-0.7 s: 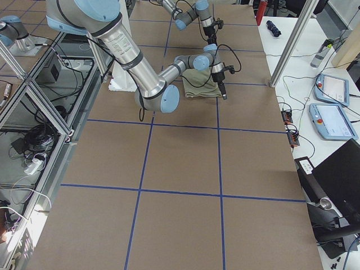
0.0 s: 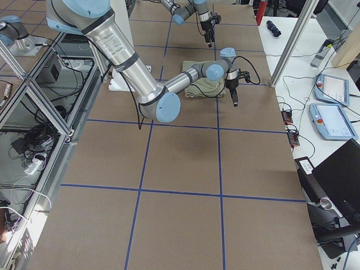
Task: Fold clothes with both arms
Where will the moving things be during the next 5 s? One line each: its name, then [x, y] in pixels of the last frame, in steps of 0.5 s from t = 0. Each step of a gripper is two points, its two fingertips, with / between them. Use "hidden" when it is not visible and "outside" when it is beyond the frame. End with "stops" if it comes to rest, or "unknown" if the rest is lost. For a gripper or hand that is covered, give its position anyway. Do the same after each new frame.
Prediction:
robot's left gripper: [213, 43]/[210, 48] [212, 19]/[208, 25] outside/[205, 0] outside outside stops
robot's right gripper: [233, 99]/[236, 106] [228, 106]/[233, 115] [215, 136]/[221, 150] [184, 171]/[184, 190] [175, 177]/[175, 196] [176, 175]/[176, 195] stops

